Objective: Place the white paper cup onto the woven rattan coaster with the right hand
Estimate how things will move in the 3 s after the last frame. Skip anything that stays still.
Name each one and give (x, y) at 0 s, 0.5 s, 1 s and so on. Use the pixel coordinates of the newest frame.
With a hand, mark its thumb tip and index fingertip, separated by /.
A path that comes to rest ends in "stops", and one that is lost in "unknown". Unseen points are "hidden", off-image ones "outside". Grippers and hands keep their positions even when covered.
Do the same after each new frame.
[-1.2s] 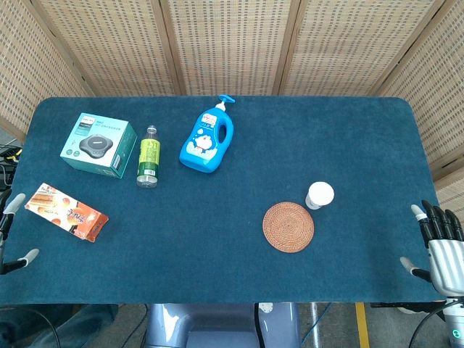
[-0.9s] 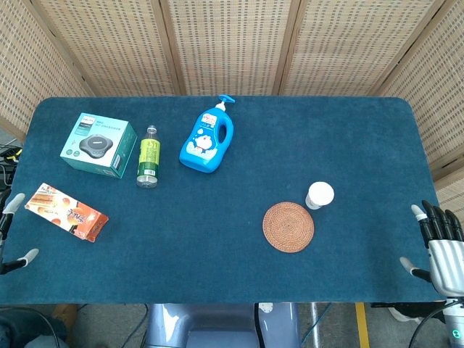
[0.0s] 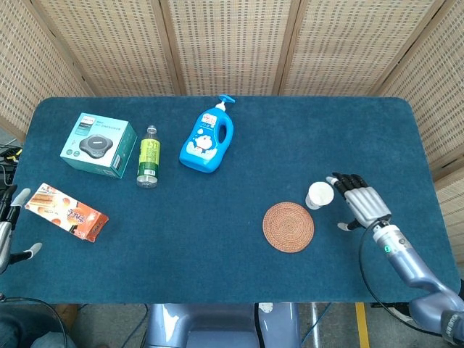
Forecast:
white paper cup: (320, 195) (320, 195) (316, 198) (300, 205) (286, 220) stops
right robot hand: (340, 225)/(328, 178) (326, 215)/(316, 176) (316, 211)/(311, 185) (301, 218)/(294, 191) (287, 232)/(278, 205) (292, 237)/(277, 197) (304, 230)/(291, 182)

